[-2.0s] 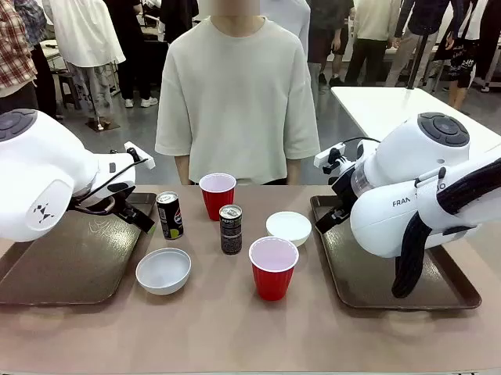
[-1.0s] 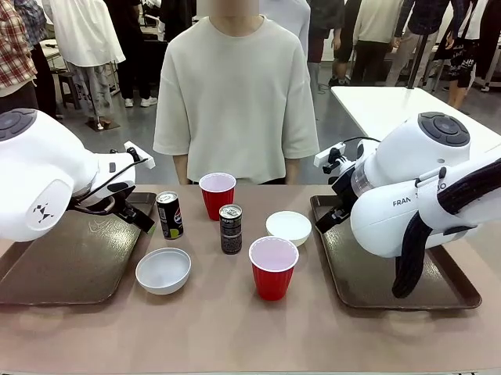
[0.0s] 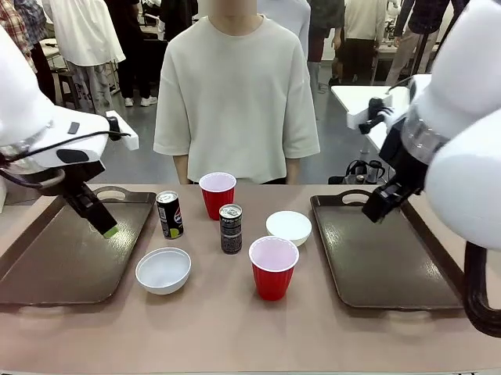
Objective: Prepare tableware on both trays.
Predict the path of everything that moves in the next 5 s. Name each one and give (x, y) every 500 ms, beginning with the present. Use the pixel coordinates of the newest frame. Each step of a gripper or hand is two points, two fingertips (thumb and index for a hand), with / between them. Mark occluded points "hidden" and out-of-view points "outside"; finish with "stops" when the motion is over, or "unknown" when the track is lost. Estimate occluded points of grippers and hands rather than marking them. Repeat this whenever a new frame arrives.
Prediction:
black Pepsi can: (231, 229) (231, 229) (231, 229) (231, 229) (231, 229) (231, 229) (231, 229) (231, 229) (227, 170) (224, 111) (238, 79)
hand on the right: outside outside outside outside outside (279, 187)/(283, 198) (274, 154)/(275, 166) (230, 195)/(243, 213) (232, 148)/(229, 159) (233, 100)/(215, 106) (247, 77)/(227, 77)
robot's left gripper: (111, 233)/(85, 206) (119, 220)/(94, 202) (65, 166)/(59, 178) (23, 183)/(19, 202) (24, 181)/(16, 201) (24, 183)/(16, 203) (26, 185)/(17, 204) (84, 205)/(54, 203) (147, 245)/(117, 228) (148, 264)/(118, 248) (154, 254)/(122, 243)
robot's right gripper: (413, 191)/(374, 217) (402, 186)/(365, 201) (431, 164)/(410, 142) (451, 204)/(439, 176) (463, 226)/(448, 199) stops

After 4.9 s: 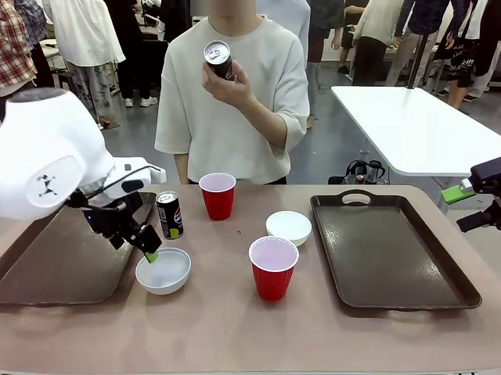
black Pepsi can: (221, 63) (306, 143) (363, 195) (386, 216) stops
black Pepsi can: (170, 215) (170, 215) (170, 215) (170, 215) (170, 215) (170, 215) (170, 215) (168, 215) (168, 173) (179, 89) (173, 86)
light grey bowl: (164, 271) (164, 271) (164, 271) (164, 271) (164, 267) (166, 262) (159, 235) (112, 225) (54, 233) (60, 230) (47, 240)
hand on the left: outside outside outside outside outside outside outside (184, 200)/(153, 208) (174, 176)/(171, 177) (167, 95)/(200, 85) (162, 89)/(185, 83)
hand on the right: (234, 62)/(204, 64) (301, 136)/(317, 129) (351, 190)/(383, 178) (367, 201)/(400, 189) outside outside outside outside outside outside outside
robot's left gripper: (152, 260)/(121, 247) (155, 252)/(122, 245) (156, 266)/(137, 262) (151, 269)/(140, 266) (148, 266)/(146, 265) (148, 260)/(146, 259) (143, 210)/(142, 210) (97, 228)/(95, 228) (31, 232)/(29, 232) (38, 231)/(35, 231) (56, 218)/(54, 218)

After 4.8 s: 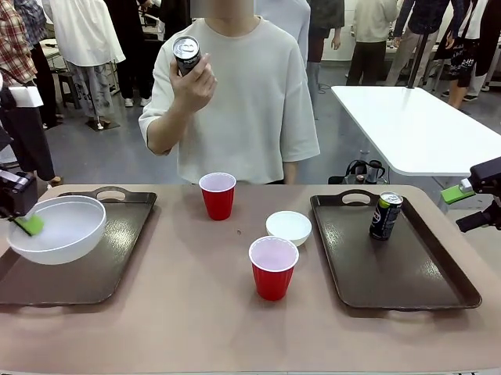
black Pepsi can: (189, 59) (148, 127) (106, 194) (89, 221) stops
light grey bowl: (56, 230) (34, 256) (11, 283) (22, 279) (54, 254) (86, 229) (85, 249) (83, 258) stops
red plastic cup: (218, 196) (218, 196) (218, 196) (218, 196) (218, 196) (218, 196) (218, 196) (218, 196) (217, 196) (217, 194) (216, 174)
hand on the left: (173, 62)/(207, 55) (145, 129)/(151, 127) (117, 196)/(95, 199) outside outside outside outside outside outside outside outside
hand on the right: outside outside outside outside outside outside outside outside (265, 164)/(265, 177) (246, 174)/(242, 190) (232, 166)/(220, 183)
robot's left gripper: (37, 230)/(35, 230) (78, 225)/(76, 225) outside (10, 252)/(8, 252) (53, 234)/(51, 233) (65, 230)/(63, 230) (64, 253)/(62, 253) (72, 258)/(53, 259) (72, 244)/(34, 243) (86, 247)/(51, 266) (25, 192)/(11, 236)

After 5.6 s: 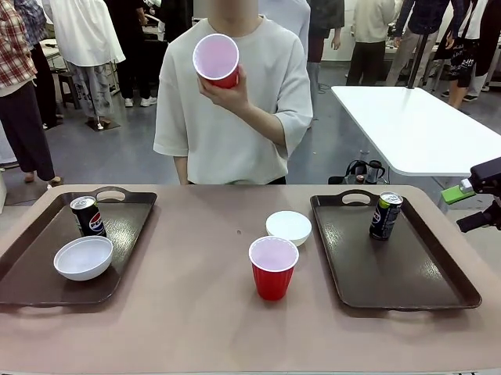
red plastic cup: (217, 62) (263, 120) (308, 176) (346, 213) stops
red plastic cup: (273, 267) (273, 267) (273, 267) (273, 267) (273, 267) (273, 267) (273, 267) (273, 267) (274, 266) (275, 265) (233, 136)
hand on the left: outside outside outside outside outside outside outside (190, 172)/(189, 179) (217, 196)/(212, 211) (263, 236)/(251, 264) (219, 140)/(243, 147)
hand on the right: (240, 67)/(200, 77) (263, 118)/(266, 130) (290, 169)/(327, 178) (325, 213)/(361, 205) outside outside outside outside outside outside outside
robot's right gripper: (460, 226)/(444, 199) (424, 236)/(391, 223) (419, 235)/(382, 227) outside (499, 245)/(457, 235) (383, 233)/(342, 226) (385, 229)/(345, 223) (365, 228)/(323, 227) (354, 221)/(313, 221) (414, 246)/(366, 245) (429, 246)/(381, 244)

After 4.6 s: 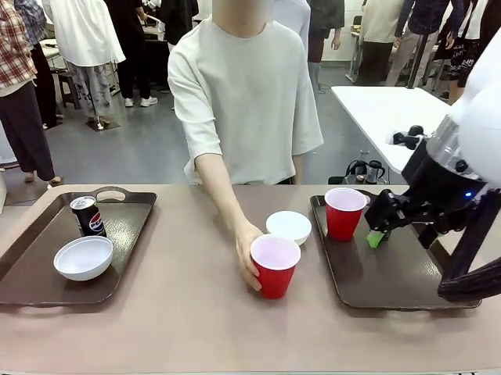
red plastic cup: (275, 265) (223, 104) (210, 63) (136, 154) (93, 199) stops
hand on the left: (272, 244)/(258, 274) (206, 114)/(239, 115) (190, 73)/(230, 74) (159, 152)/(117, 158) (114, 200)/(83, 197) outside outside outside outside outside outside
robot's right gripper: (422, 244)/(374, 242) (429, 247)/(381, 245) (408, 245)/(361, 245) (385, 241)/(340, 243) (425, 238)/(374, 234) (342, 230)/(305, 212) (335, 229)/(299, 212) (330, 231)/(294, 216) (321, 229)/(286, 218) (300, 235)/(293, 232) (302, 234)/(293, 231)

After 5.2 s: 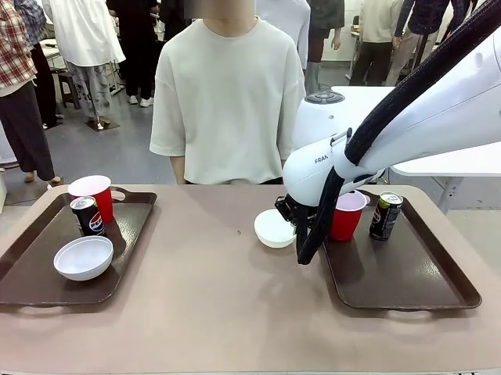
white bowl: (277, 228) (269, 220) (290, 209) (325, 224) (358, 242) (354, 252) (359, 257) (365, 261) stops
robot's right gripper: (299, 233)/(296, 232) (293, 222)/(292, 222) (322, 210)/(321, 210) (358, 219)/(357, 219) (388, 244)/(387, 244) (376, 244)/(375, 245) (384, 253)/(383, 253) (401, 251)/(375, 252) (415, 230)/(375, 231) (392, 215)/(367, 188) (369, 209)/(362, 166)

